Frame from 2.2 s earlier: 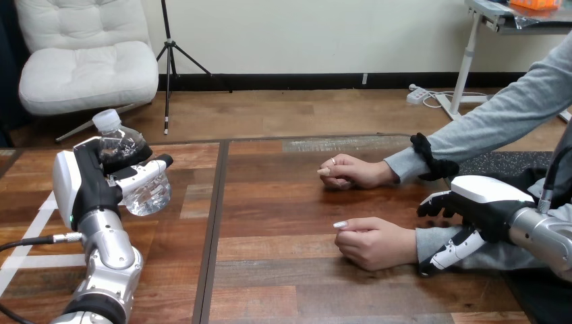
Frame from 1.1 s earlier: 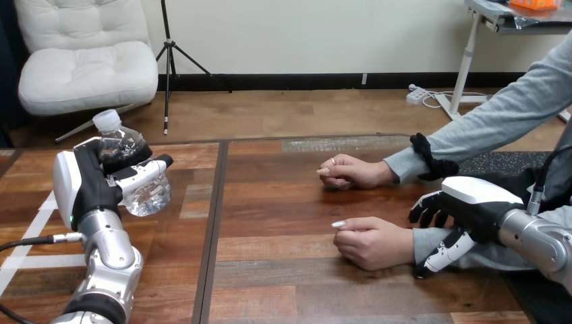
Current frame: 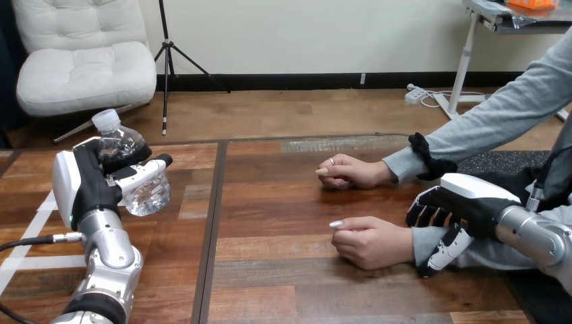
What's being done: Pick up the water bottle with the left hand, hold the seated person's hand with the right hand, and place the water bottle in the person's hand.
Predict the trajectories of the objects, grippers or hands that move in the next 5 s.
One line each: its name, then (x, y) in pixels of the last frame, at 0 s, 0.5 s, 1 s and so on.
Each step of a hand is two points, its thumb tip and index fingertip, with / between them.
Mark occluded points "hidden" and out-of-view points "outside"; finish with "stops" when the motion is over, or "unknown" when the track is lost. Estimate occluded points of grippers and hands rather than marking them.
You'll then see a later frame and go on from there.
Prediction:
right robot hand: (421, 272)/(409, 223) (419, 273)/(407, 224) (417, 274)/(407, 225) (416, 275)/(408, 226) (415, 274)/(410, 226) (413, 273)/(409, 223) (412, 273)/(407, 220) (412, 273)/(407, 219) (409, 269)/(406, 215) (408, 266)/(405, 213) (408, 264)/(405, 213)
person's left hand (nearer the camera): (331, 225)/(335, 242) (330, 226)/(334, 242) (329, 226)/(334, 242) (328, 226)/(333, 242) (326, 228)/(331, 242) (322, 229)/(329, 242) (320, 228)/(327, 241) (319, 226)/(326, 239) (318, 224)/(325, 236) (317, 221)/(324, 234) (317, 219)/(324, 233)

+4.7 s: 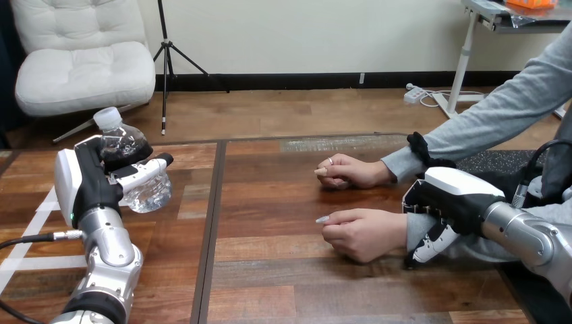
clear plastic water bottle: (131, 163) (131, 163) (131, 163) (131, 164) (128, 165) (129, 168) (134, 169) (141, 167) (149, 164) (163, 158) (172, 160)
left robot hand: (170, 158)/(149, 149) (170, 158)/(149, 149) (169, 158)/(148, 150) (169, 158)/(148, 150) (166, 160)/(145, 151) (166, 162)/(145, 152) (170, 161)/(149, 152) (176, 158)/(156, 150) (184, 156)/(164, 147) (198, 151)/(178, 141) (207, 153)/(187, 143)
right robot hand: (408, 265)/(405, 213) (408, 264)/(405, 213) (408, 261)/(405, 210) (408, 257)/(406, 208) (405, 253)/(405, 203) (404, 245)/(405, 195) (400, 241)/(401, 191) (396, 239)/(397, 189) (391, 238)/(392, 188) (383, 237)/(385, 185) (375, 237)/(378, 185)
person's left hand (nearer the camera): (317, 220)/(324, 234) (318, 218)/(324, 232) (319, 211)/(315, 228) (320, 204)/(307, 225) (319, 200)/(304, 218) (317, 195)/(304, 205) (313, 191)/(298, 202) (309, 189)/(289, 205) (303, 186)/(280, 208) (297, 180)/(271, 209) (290, 177)/(263, 207)

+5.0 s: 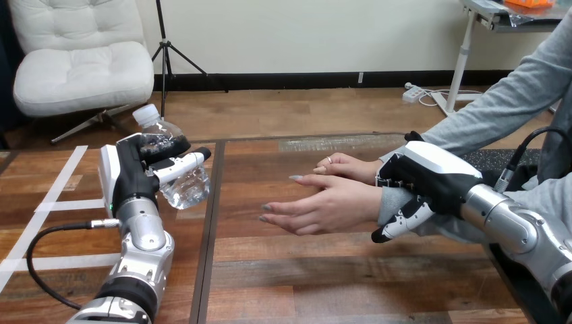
clear plastic water bottle: (172, 160) (178, 161) (186, 163) (199, 163) (212, 163) (220, 163) (229, 164) stops
left robot hand: (207, 153)/(187, 143) (213, 155)/(193, 144) (221, 156)/(201, 146) (233, 158)/(214, 147) (246, 158)/(227, 147) (254, 160)/(236, 148) (263, 161)/(244, 149) stops
right robot hand: (375, 237)/(378, 185) (371, 238)/(374, 186) (368, 239)/(370, 187) (365, 239)/(368, 187) stops
person's left hand (nearer the camera): (290, 177)/(263, 207) (287, 178)/(257, 206) (284, 180)/(254, 207) (282, 181)/(253, 207) (282, 182)/(251, 207) (283, 182)/(251, 207) (284, 182)/(250, 207) (283, 182)/(250, 206) (282, 180)/(248, 205) stops

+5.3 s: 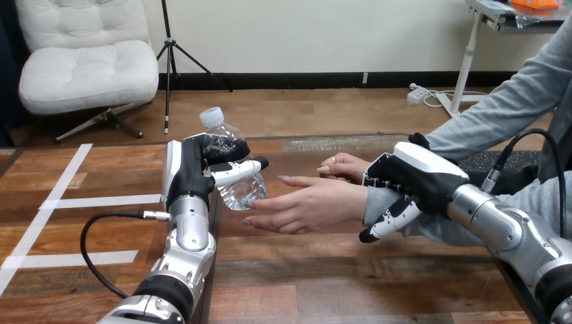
person's left hand (nearer the camera): (279, 177)/(247, 204) (280, 178)/(248, 204) (280, 178)/(248, 204) (281, 178)/(249, 205) (282, 178)/(250, 205) (281, 179)/(251, 205) (279, 180)/(252, 205) (278, 181)/(253, 205) (278, 181)/(257, 204) (279, 183)/(261, 202) (282, 182)/(265, 197)

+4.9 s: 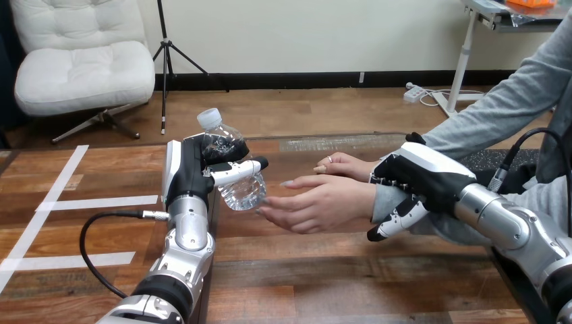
clear plastic water bottle: (230, 162) (230, 162) (230, 162) (230, 162) (232, 163) (235, 163) (239, 163) (243, 163) (247, 163) (252, 162) (260, 162)
left robot hand: (265, 162)/(246, 150) (265, 162)/(246, 150) (265, 162)/(246, 150) (265, 162)/(246, 150) (266, 163)/(247, 150) (268, 163)/(250, 150) (273, 163)/(254, 151) (278, 164)/(259, 151) (282, 164)/(264, 151) (289, 163)/(270, 149) (298, 163)/(279, 149)
right robot hand: (371, 235)/(370, 182) (372, 234)/(374, 177) (374, 233)/(379, 172) (374, 232)/(379, 172) (374, 233)/(378, 173) (374, 233)/(377, 174) stops
person's left hand (nearer the camera): (281, 184)/(264, 200) (289, 172)/(273, 185) (298, 170)/(286, 163) (296, 181)/(290, 170) (290, 181)/(284, 181) (287, 174)/(276, 183) (292, 173)/(267, 190) (294, 172)/(261, 195) (292, 167)/(257, 197) (292, 164)/(256, 196) (297, 165)/(259, 193)

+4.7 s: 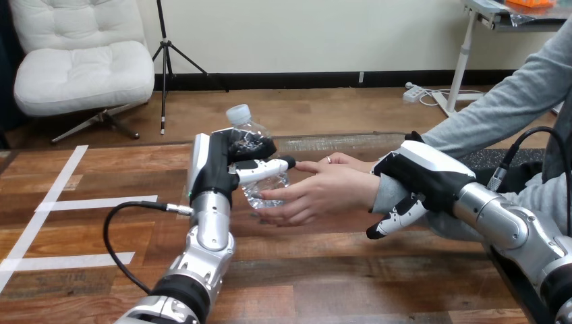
clear plastic water bottle: (256, 161) (264, 162) (271, 162) (277, 160) (280, 159) (281, 159) (281, 159) (282, 159) stops
left robot hand: (292, 162)/(273, 149) (301, 164)/(282, 149) (309, 164)/(290, 150) (316, 163)/(296, 149) (320, 161)/(300, 148) (321, 160)/(301, 148) (323, 159)/(302, 147) (324, 159)/(303, 147) stops
person's left hand (nearer the camera): (293, 165)/(257, 194) (299, 165)/(260, 192) (305, 166)/(256, 191) (309, 166)/(262, 190) (312, 166)/(268, 189) (313, 166)/(270, 188) (313, 166)/(271, 188) stops

